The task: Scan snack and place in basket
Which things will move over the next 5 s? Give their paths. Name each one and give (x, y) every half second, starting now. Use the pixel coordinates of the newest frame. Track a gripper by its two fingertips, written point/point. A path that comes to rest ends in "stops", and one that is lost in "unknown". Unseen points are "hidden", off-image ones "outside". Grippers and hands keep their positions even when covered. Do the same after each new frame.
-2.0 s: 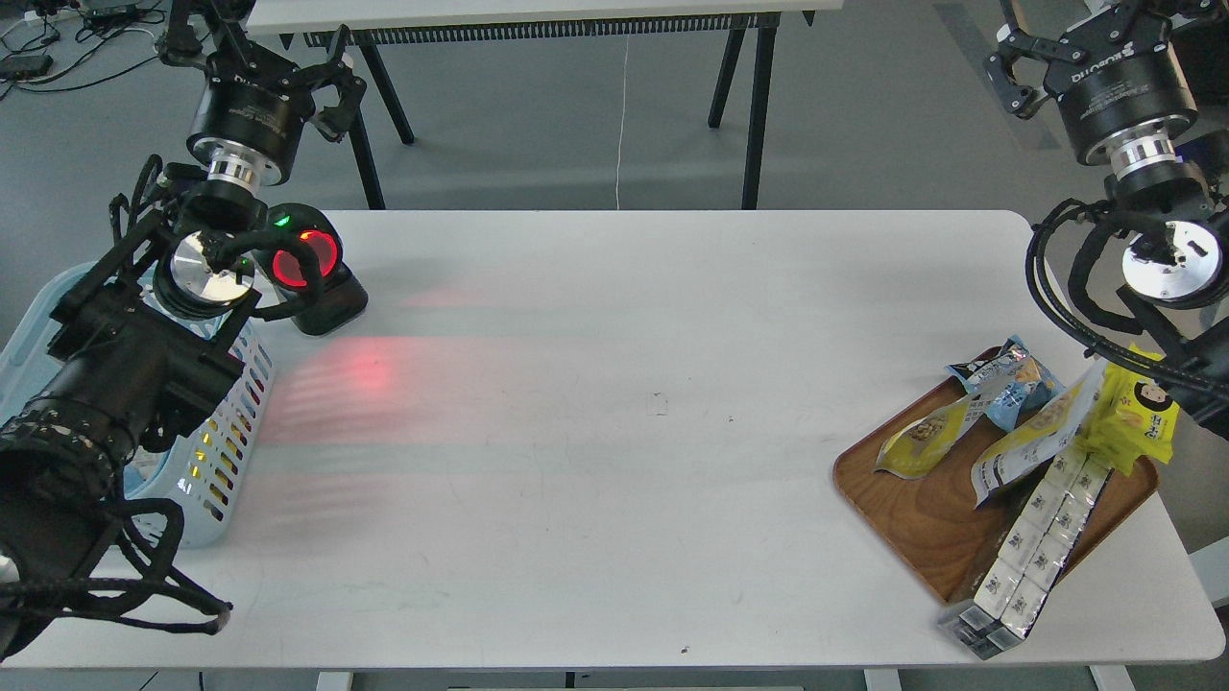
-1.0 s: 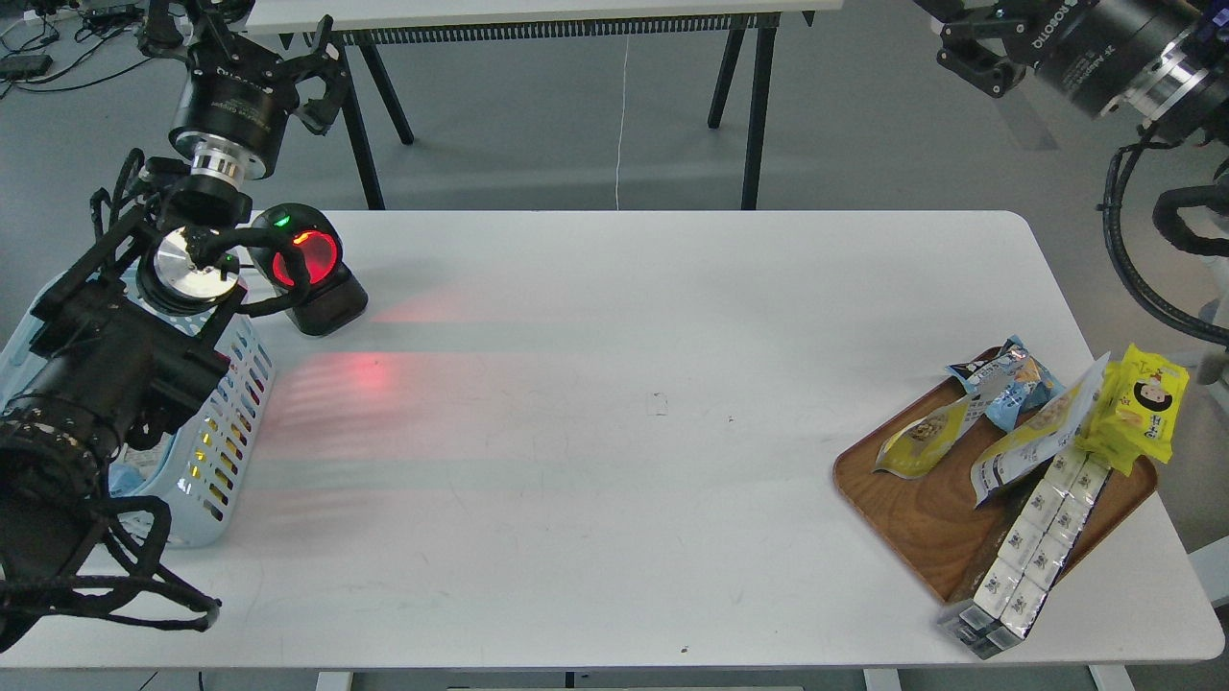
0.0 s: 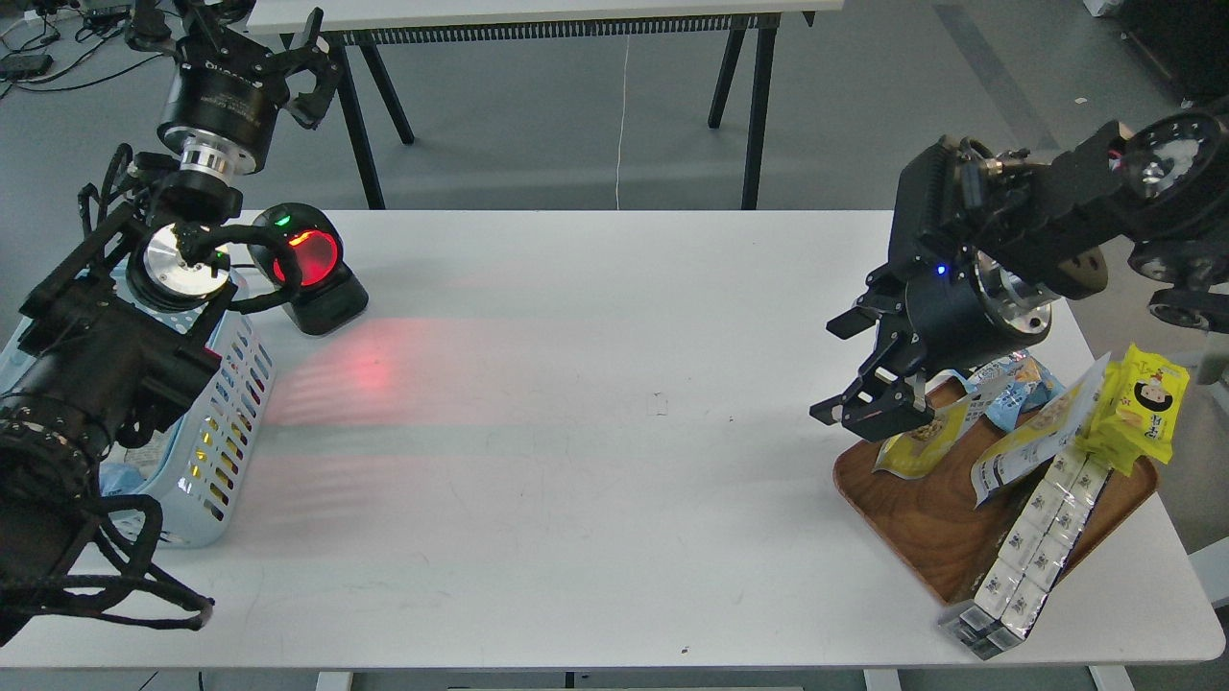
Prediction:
yellow and white snack pouch: (935, 430) (935, 430) (935, 430) (933, 432) (918, 388) (811, 329) (704, 358) (613, 364) stops
robot's left gripper: outside/(334, 22) outside/(332, 26) outside/(321, 19) outside/(322, 18) outside/(317, 15) outside/(318, 16) outside/(318, 15) outside/(306, 15) stops
robot's right gripper: (805, 392)/(827, 321) (936, 449)/(929, 376) (982, 405)/(982, 362) (956, 405)/(956, 397) (952, 362)/(952, 362) (845, 301)/(845, 301) (733, 322)/(733, 322) (629, 336)/(629, 336) (634, 324)/(634, 323) (635, 334)/(636, 331) (621, 347)/(624, 309)

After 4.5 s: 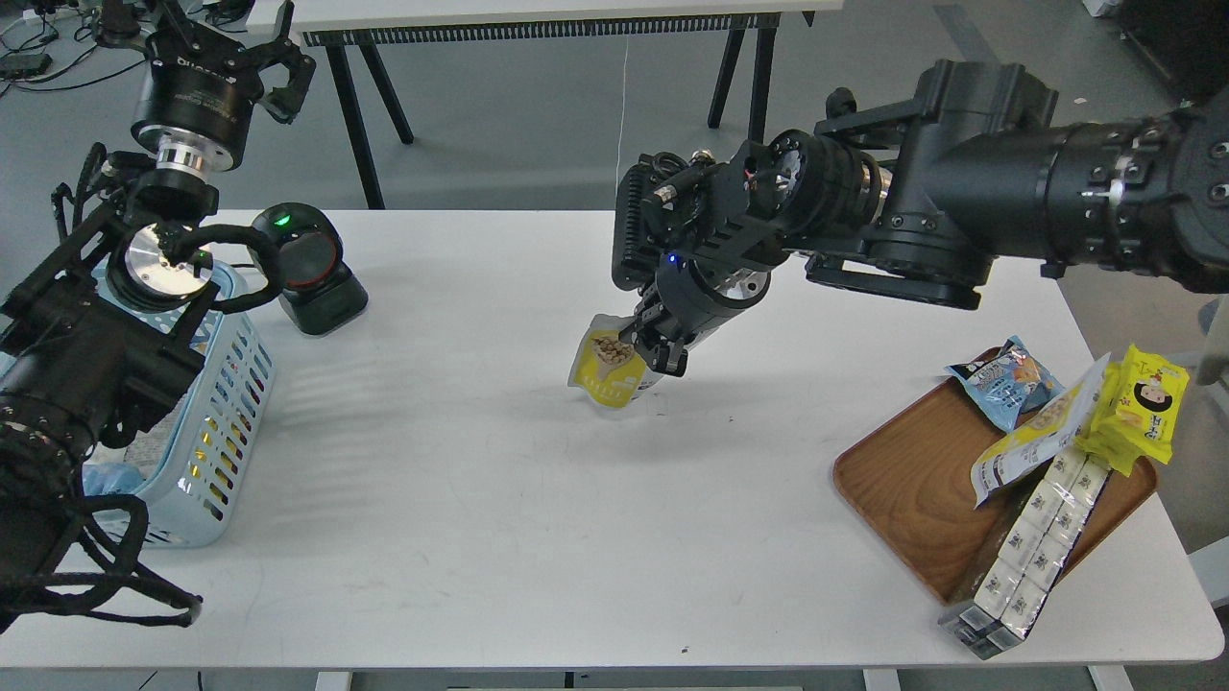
robot's left gripper: outside/(303, 14) outside/(302, 9) outside outside outside (676, 197)/(616, 147) (690, 340)/(660, 266) (648, 370)/(629, 318) (638, 375)/(626, 340) (630, 350)/(630, 350) (615, 324)/(615, 324)
robot's right gripper: (635, 336)/(636, 330) (610, 348)/(613, 304) (646, 240)/(681, 162) (766, 115)/(806, 125) (943, 16)/(918, 98) (1040, 1)/(960, 78) (1014, 81)/(936, 146) (981, 82)/(906, 147) (973, 73)/(898, 139) (976, 73)/(901, 140) (986, 57)/(908, 126)

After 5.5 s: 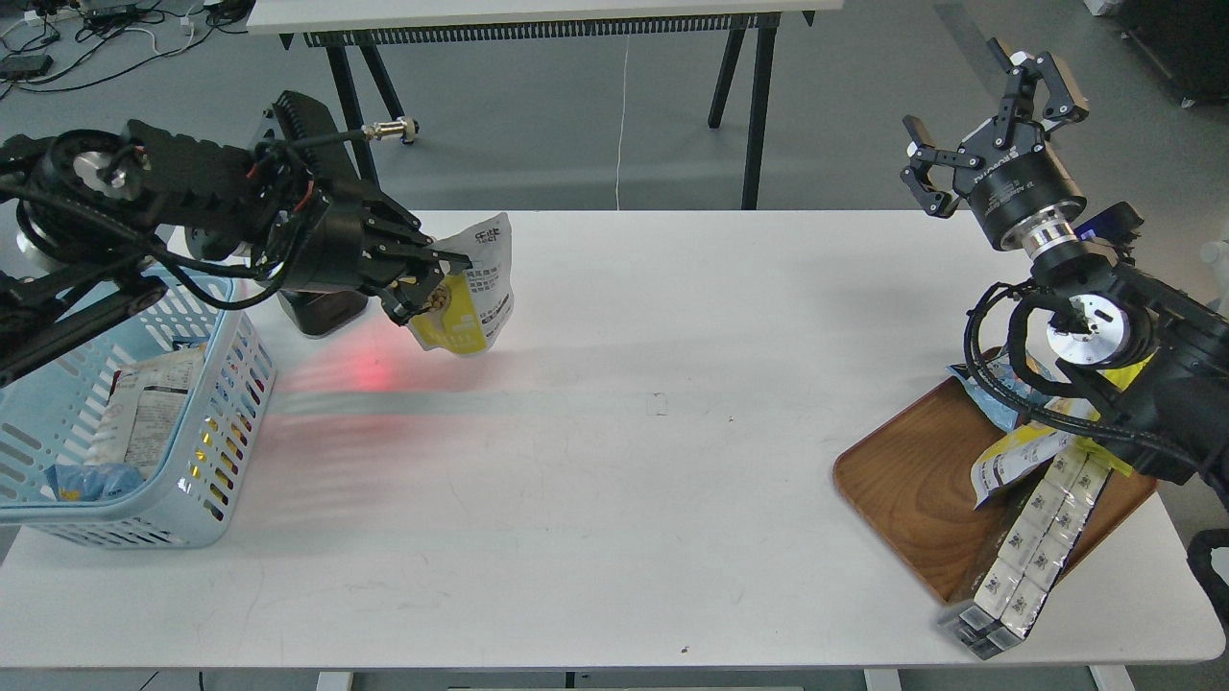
yellow and white snack pouch: (459, 288) (407, 290) (414, 291) (414, 290) (406, 286) (422, 286) (410, 274) (387, 259) (368, 242) (217, 191) (68, 197)
robot's left gripper: (452, 265)/(452, 265) (403, 268)/(403, 268) (411, 269)/(411, 269) (414, 268)/(414, 268) (404, 267)/(404, 267) (420, 263)/(420, 263) (408, 253)/(408, 253) (380, 235)/(380, 235) (390, 235)/(390, 235) (203, 141)/(203, 141) outside
robot's right gripper: (992, 54)/(914, 123) (1002, 44)/(922, 114) (1003, 38)/(922, 109) (987, 35)/(906, 107) (983, 26)/(902, 99) (987, 25)/(905, 98) (997, 26)/(915, 99) stops

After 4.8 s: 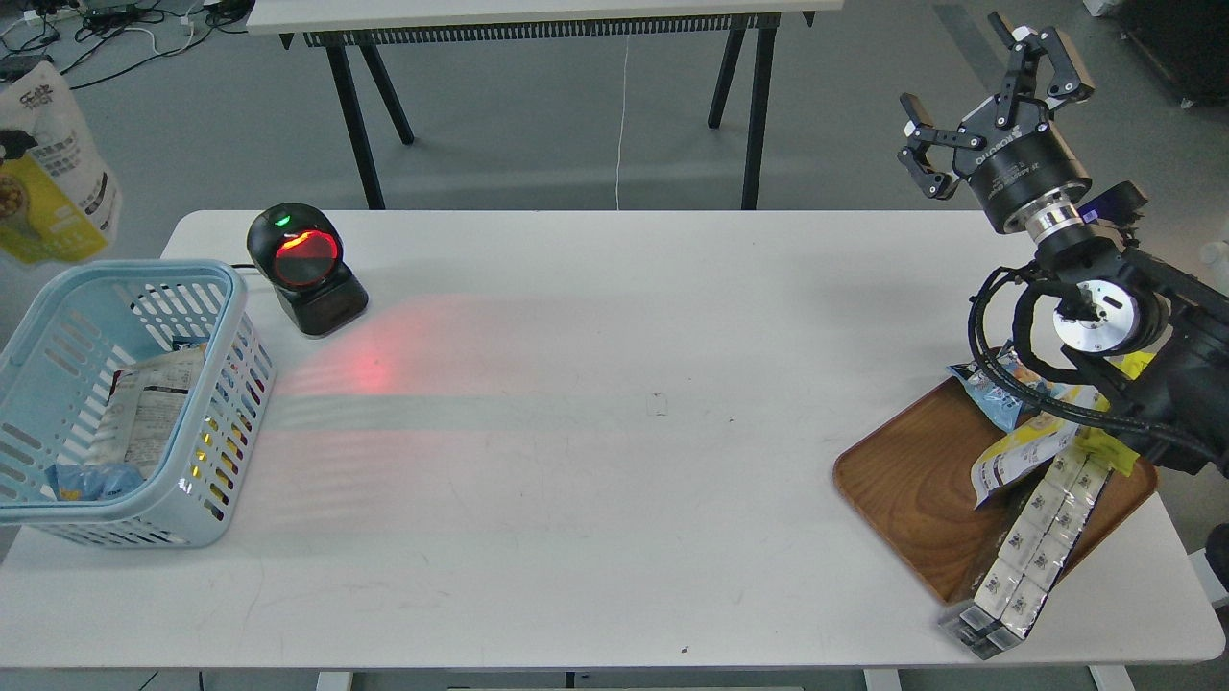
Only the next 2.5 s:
yellow and white snack pouch: (48, 171) (101, 238) (153, 306) (176, 331) stops
robot's left gripper: (7, 145)/(7, 144) (36, 254)/(35, 253) (130, 283)/(124, 277) (159, 212)/(83, 167) outside outside
robot's right gripper: (994, 29)/(912, 101) (1000, 25)/(918, 98) (1001, 24)/(918, 97) (1003, 24)/(921, 98) outside/(956, 37) outside

